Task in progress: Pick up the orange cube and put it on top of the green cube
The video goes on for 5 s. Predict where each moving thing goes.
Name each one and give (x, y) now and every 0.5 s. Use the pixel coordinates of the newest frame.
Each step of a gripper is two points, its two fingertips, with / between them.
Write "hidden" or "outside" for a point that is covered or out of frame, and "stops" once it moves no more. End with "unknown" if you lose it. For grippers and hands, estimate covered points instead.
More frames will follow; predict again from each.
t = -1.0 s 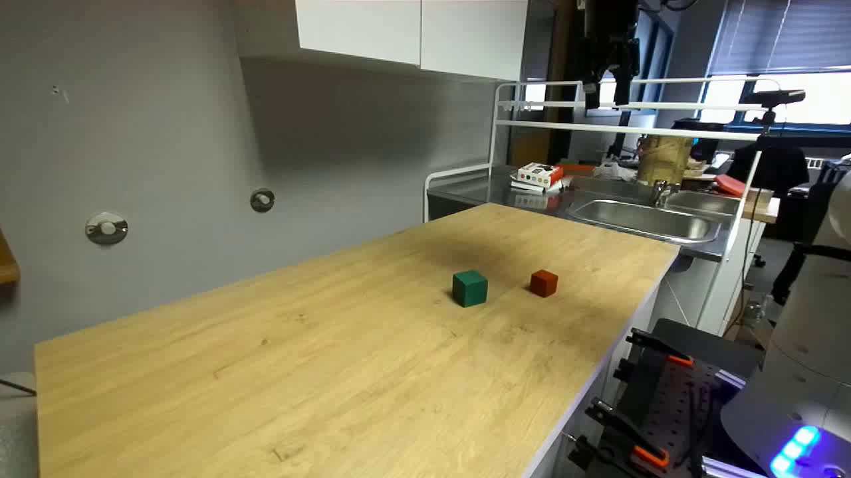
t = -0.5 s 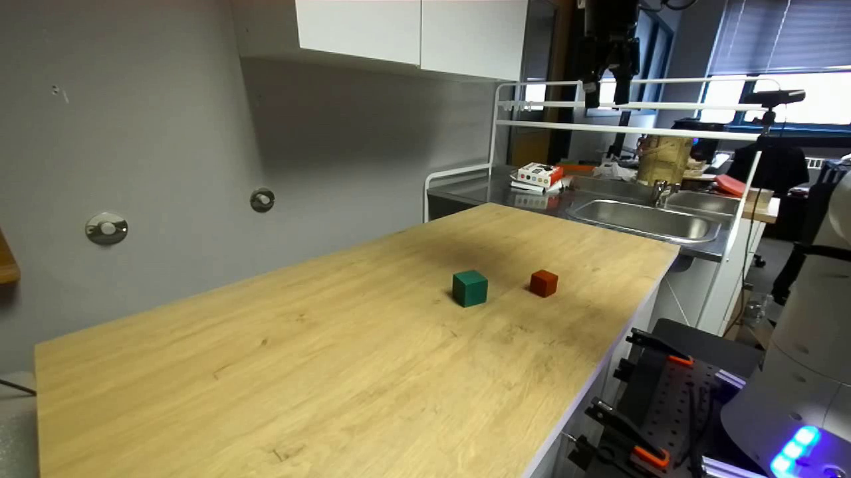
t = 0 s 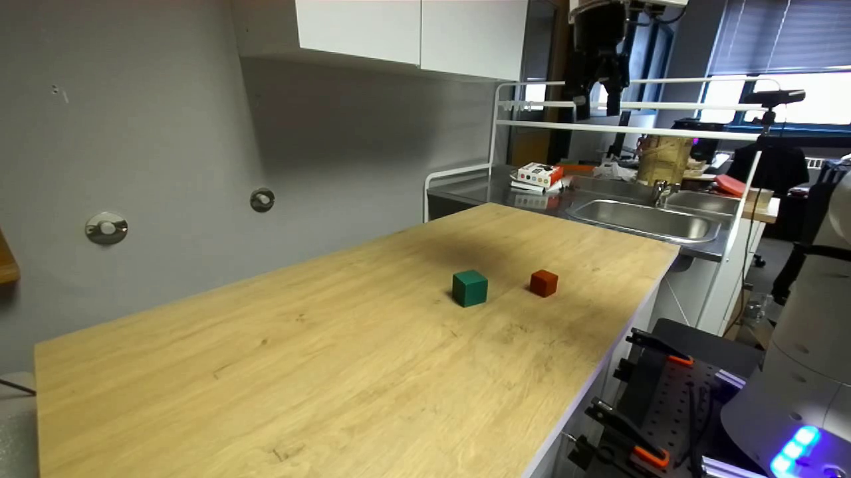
orange cube: (544, 283) (544, 283) (544, 283) (544, 283) (544, 283) (544, 283) (544, 283) (542, 283) (537, 281) (523, 265) (498, 239)
gripper: (612, 117)/(584, 121) (563, 172)/(534, 176) (550, 235)/(517, 234) (552, 293)/(514, 291) (565, 302)/(526, 299) (572, 287)/(533, 283) (562, 277)/(524, 274) (556, 282)/(519, 281) (547, 291)/(528, 290) (532, 273)/(515, 274) (506, 240)/(488, 243)

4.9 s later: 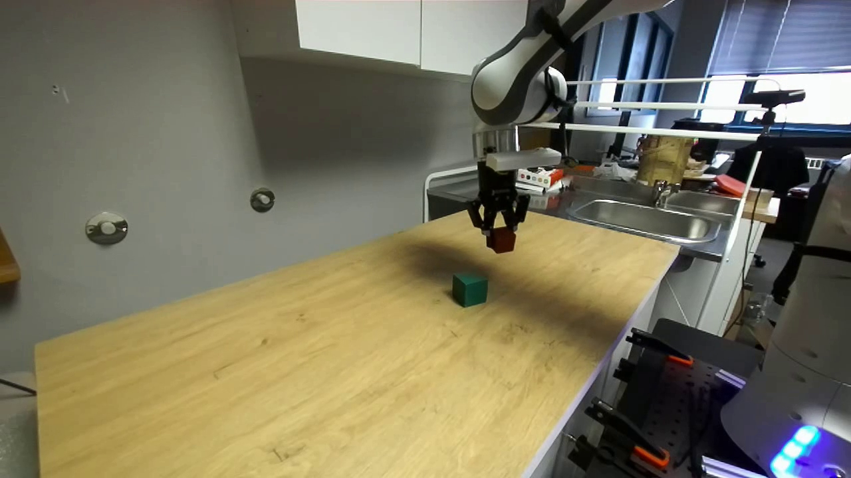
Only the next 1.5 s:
orange cube: (501, 240) (476, 238) (466, 253) (468, 263)
gripper: (509, 243)/(492, 246) (482, 237)/(465, 241) (473, 256)/(456, 261) (476, 266)/(460, 272)

